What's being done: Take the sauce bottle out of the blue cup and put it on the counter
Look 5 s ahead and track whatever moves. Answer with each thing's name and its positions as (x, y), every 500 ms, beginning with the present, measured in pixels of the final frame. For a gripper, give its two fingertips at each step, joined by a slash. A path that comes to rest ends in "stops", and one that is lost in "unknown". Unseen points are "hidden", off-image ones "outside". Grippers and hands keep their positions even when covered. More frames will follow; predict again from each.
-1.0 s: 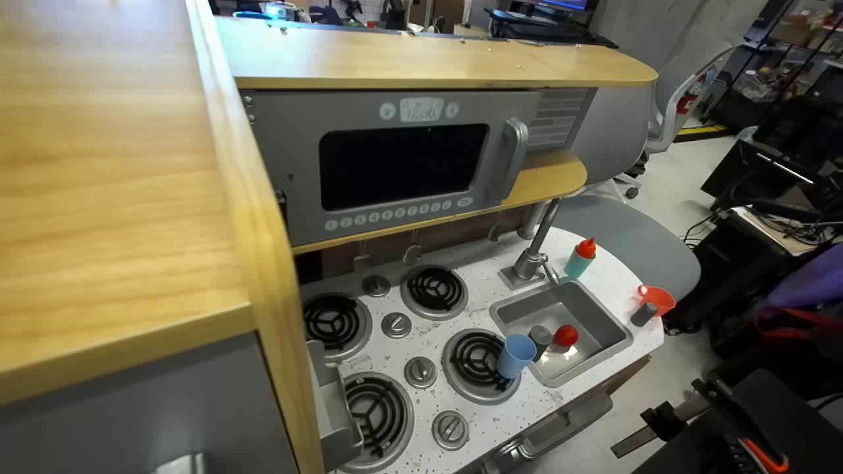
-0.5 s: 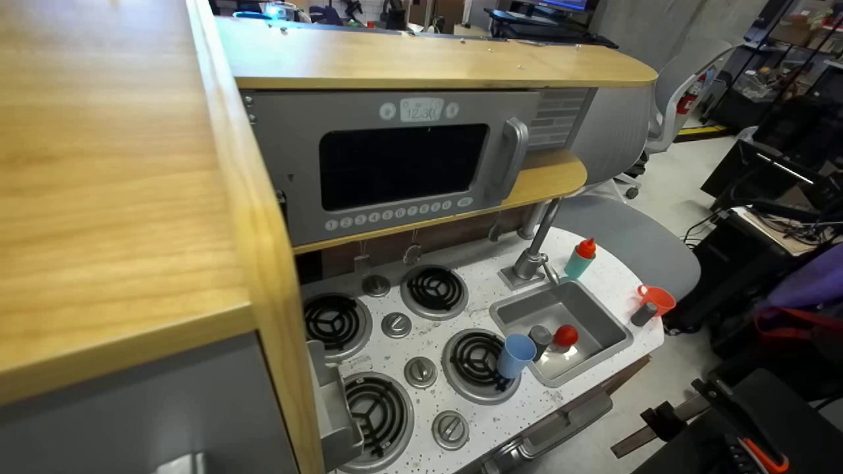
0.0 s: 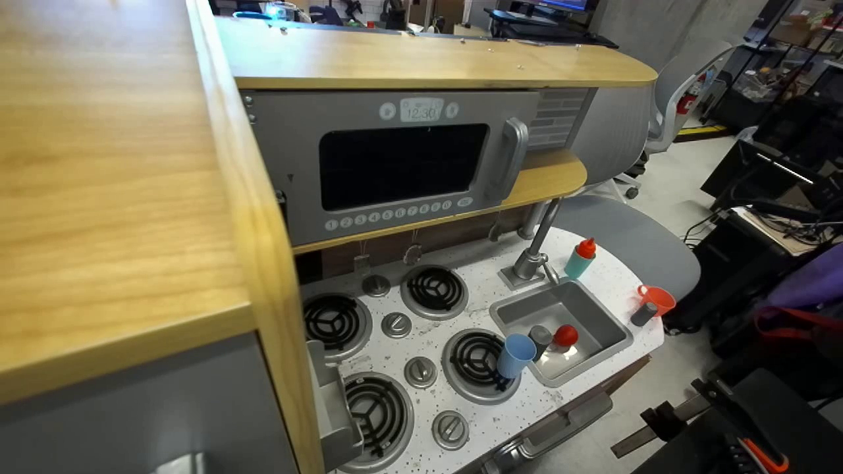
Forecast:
gripper: outside outside (756, 179)/(717, 168) (708, 211)/(670, 205) (697, 217)/(664, 224) (670, 229)/(642, 242) (636, 229)/(609, 242) (617, 236)/(591, 248) (610, 241)/(585, 253) (607, 242)/(581, 253) (593, 246)/(575, 253)

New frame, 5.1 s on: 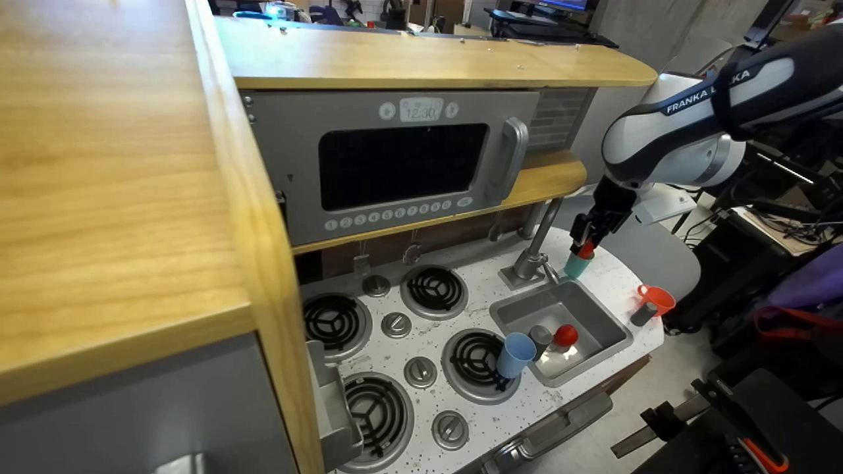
red sauce bottle: (581, 258) (590, 244) (621, 229) (653, 213) (678, 218) (647, 241) (631, 255) (628, 260) (618, 258) stops
gripper: (593, 246)/(576, 252) (598, 235)/(587, 238) (620, 229)/(608, 231) (665, 202)/(652, 200) (703, 206)/(689, 202) (663, 238)/(649, 231) (645, 249)/(631, 241) (650, 252)/(636, 244) (634, 251)/(620, 243) (640, 237)/(614, 223) (709, 202)/(671, 180)

